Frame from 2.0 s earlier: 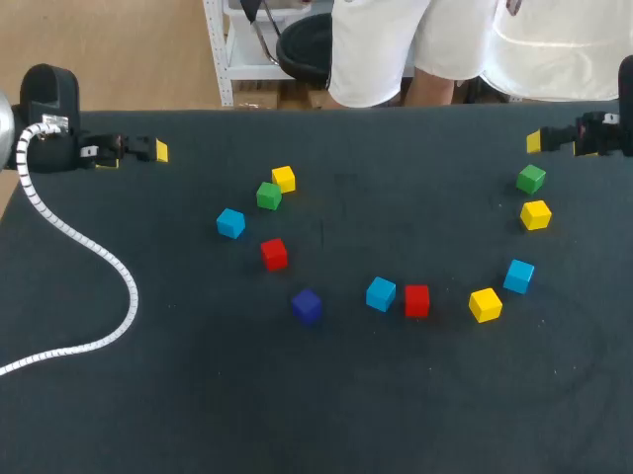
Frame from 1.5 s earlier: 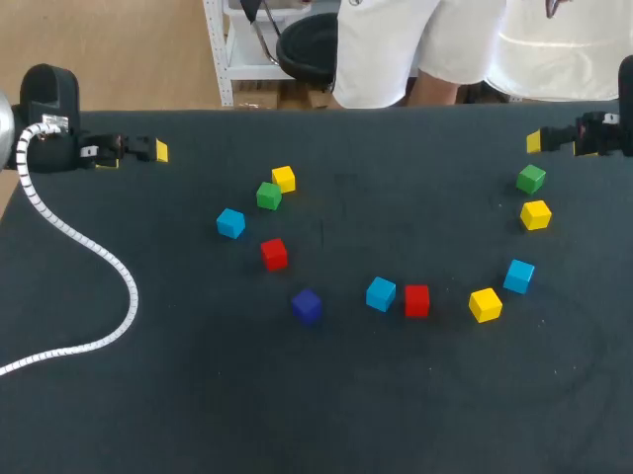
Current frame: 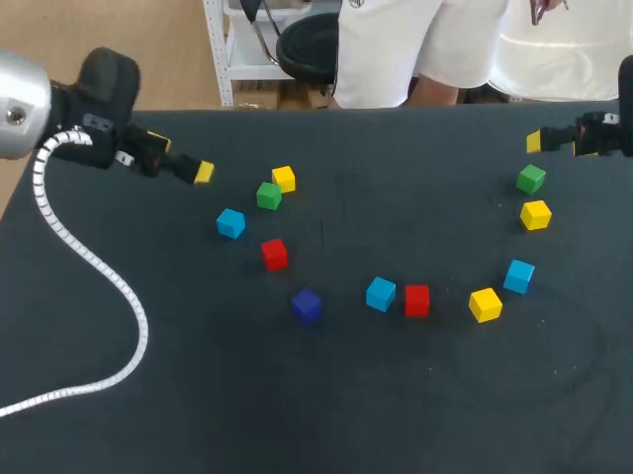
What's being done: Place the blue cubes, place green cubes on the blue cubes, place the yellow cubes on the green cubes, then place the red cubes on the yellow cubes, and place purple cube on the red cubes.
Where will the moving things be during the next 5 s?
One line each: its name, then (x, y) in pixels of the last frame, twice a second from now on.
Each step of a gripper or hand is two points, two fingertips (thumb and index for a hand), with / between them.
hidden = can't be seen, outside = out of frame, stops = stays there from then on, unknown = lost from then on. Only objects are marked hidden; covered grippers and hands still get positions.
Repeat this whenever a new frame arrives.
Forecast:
human hand on the left: (541, 16)/(535, 25) (538, 11)/(533, 19) (534, 7)/(530, 13) (523, 14)/(516, 25) (523, 9)/(527, 20) (511, 11)/(517, 22) (489, 14)/(494, 26) outside outside outside outside
robot's left gripper: (165, 149)/(205, 172) (188, 176)/(203, 222) (250, 204)/(255, 252) (278, 208)/(285, 254) (275, 209)/(282, 253) (319, 231)/(312, 287) (315, 227)/(308, 272) (301, 201)/(301, 249) (299, 201)/(298, 247) (298, 190)/(300, 233) (293, 192)/(291, 234)

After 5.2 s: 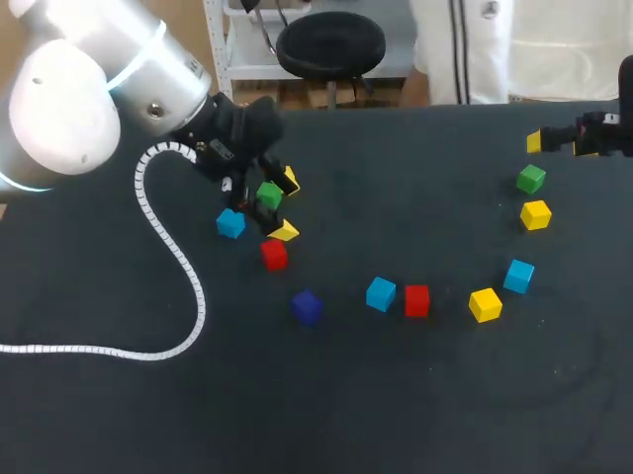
robot's right gripper: (532, 148)/(576, 151) (499, 143)/(542, 135) (435, 182)/(467, 146) (408, 214)/(427, 172) (399, 234)/(409, 192) (372, 296)/(382, 252) (382, 312)/(393, 269) (386, 322)/(397, 278) (383, 320)/(394, 277) (380, 317)/(388, 274) (375, 315)/(382, 274)

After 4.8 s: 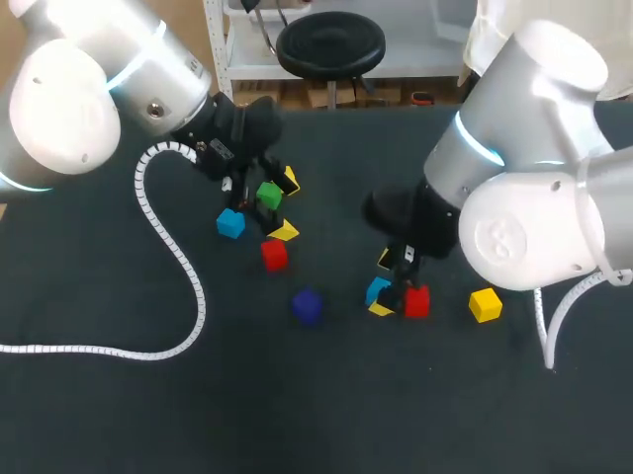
light blue cube: (381, 294) (381, 294) (378, 290) (370, 277) (368, 271) (367, 267) (363, 259) (358, 244) (360, 246) (357, 238) (354, 232)
robot's right gripper: (377, 311)/(385, 268) (375, 312)/(380, 280) (374, 301)/(376, 286) (365, 285)/(364, 268) (362, 276)/(362, 259) (365, 278)/(365, 261) (358, 268)/(354, 250) (353, 249)/(352, 234) (355, 256)/(354, 240) (353, 242)/(353, 226) (352, 240)/(352, 225)

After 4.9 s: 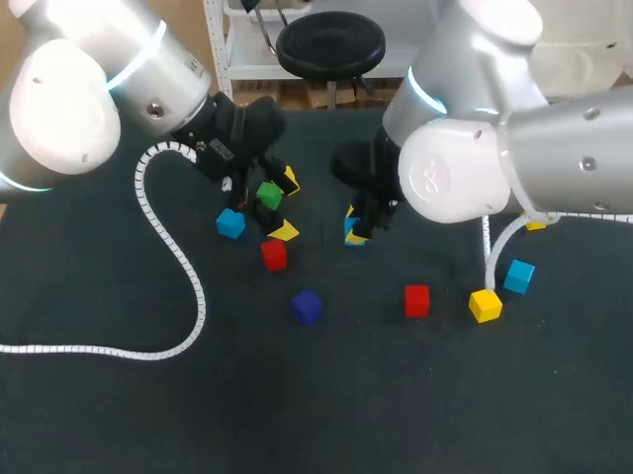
robot's right gripper: (352, 240)/(352, 225) (349, 244)/(348, 230) (348, 239)/(347, 225) (349, 242)/(348, 227) (349, 247)/(348, 226) (357, 248)/(356, 207) (363, 245)/(363, 203) (361, 245)/(360, 205) (359, 245)/(354, 206) (371, 228)/(372, 189) (390, 235)/(394, 194)

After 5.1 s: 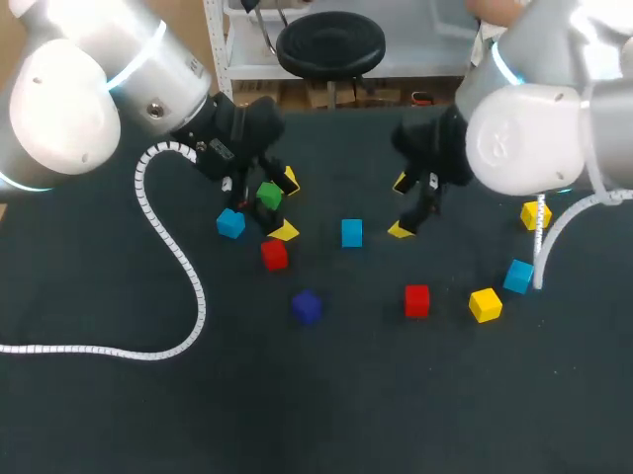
human hand on the left: outside outside (584, 21)/(591, 45) (584, 20)/(593, 45) (586, 27)/(599, 46) stops
robot's right gripper: (396, 233)/(400, 192) (435, 232)/(442, 192) (454, 244)/(464, 203) (454, 246)/(465, 204) (511, 261)/(529, 224) (556, 292)/(564, 249) (553, 309)/(556, 262) (527, 298)/(533, 251) (528, 290)/(534, 245) (529, 295)/(533, 251) (523, 292)/(527, 249)

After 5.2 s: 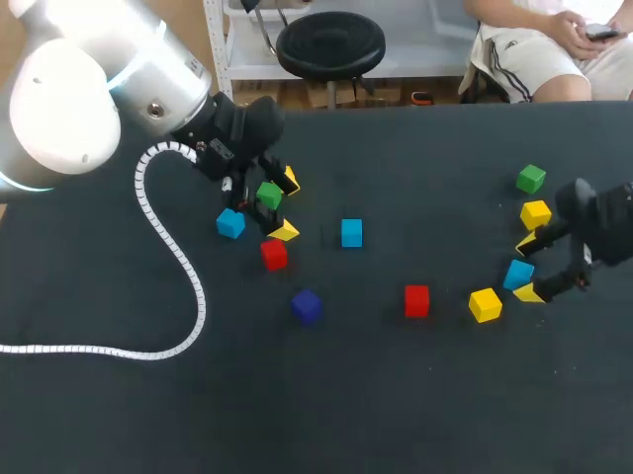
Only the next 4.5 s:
light blue cube: (518, 276) (518, 276) (518, 275) (523, 265) (502, 244) (479, 238) (456, 232) (443, 229) (441, 223) (434, 225)
robot's right gripper: (519, 294)/(521, 253) (514, 287)/(517, 247) (517, 287)/(516, 253) (523, 276)/(522, 261) (503, 253)/(501, 238) (477, 240)/(475, 223) (459, 244)/(457, 227) (441, 236)/(440, 220) (442, 236)/(441, 220) (437, 233)/(436, 216)

